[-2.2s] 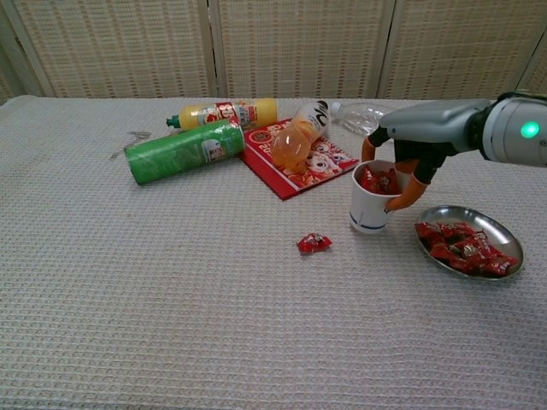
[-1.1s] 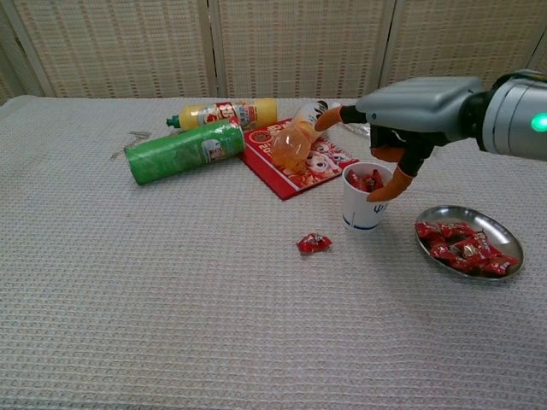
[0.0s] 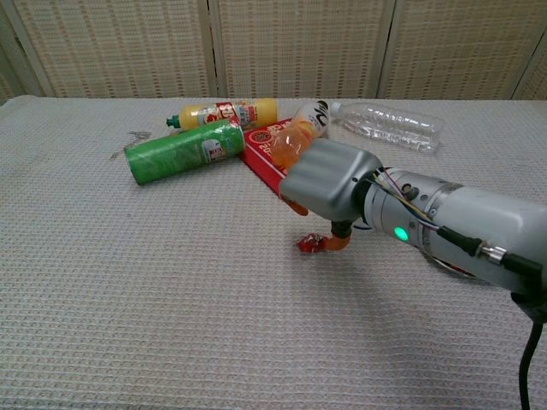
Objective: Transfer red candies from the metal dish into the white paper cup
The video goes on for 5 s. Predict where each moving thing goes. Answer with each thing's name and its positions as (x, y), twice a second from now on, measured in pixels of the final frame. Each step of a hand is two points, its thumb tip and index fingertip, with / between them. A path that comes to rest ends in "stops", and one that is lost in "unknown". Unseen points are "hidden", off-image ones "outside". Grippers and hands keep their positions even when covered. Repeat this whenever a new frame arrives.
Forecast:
red wrapped candy: (314, 243) (314, 243) (312, 243) (312, 215) (337, 155) (363, 169) (368, 183) stops
robot hand with orange fingertips: (326, 245)/(306, 214) (323, 251)/(307, 228) (317, 251)/(310, 237) (318, 221)/(310, 209) (344, 162)/(335, 148) (376, 168)/(358, 150) (418, 181)/(388, 154) (470, 208)/(445, 186) (481, 236)/(462, 221) (461, 232)/(448, 223) (458, 229)/(450, 224)

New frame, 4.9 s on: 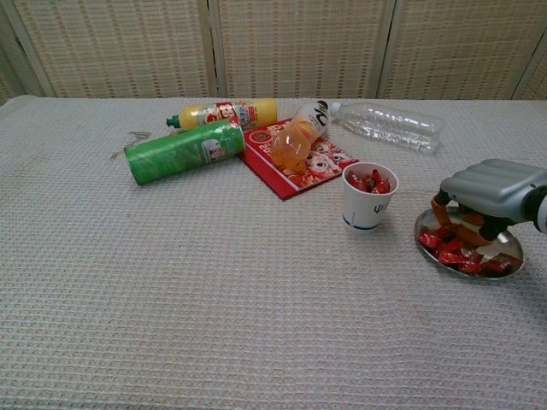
red wrapped candy: (447, 231) (456, 224) (437, 152) (399, 168) (377, 179) stops
red wrapped candy: (468, 237) (471, 237) (471, 237) (471, 237) (471, 237) (471, 237) (471, 237) (470, 236) (471, 237) (473, 233) (441, 172)
robot hand with orange fingertips: (456, 231)/(447, 225) (467, 222)/(462, 216) (446, 155)/(444, 146) (409, 170)/(398, 156) (398, 174)/(371, 141) (462, 201)/(427, 165) (488, 239)/(460, 216) (483, 245)/(460, 225) (480, 247)/(462, 228) (480, 241)/(466, 226) (445, 181)/(433, 165)

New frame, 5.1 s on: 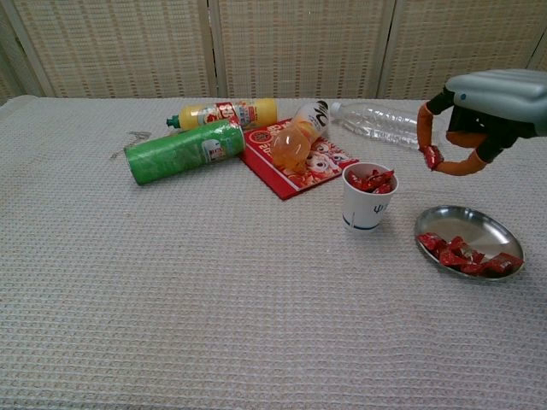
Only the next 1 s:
red wrapped candy: (432, 157) (370, 172) (365, 175)
robot hand with orange fingertips: (437, 167)/(425, 150) (377, 179)/(365, 161) (387, 172)/(358, 132)

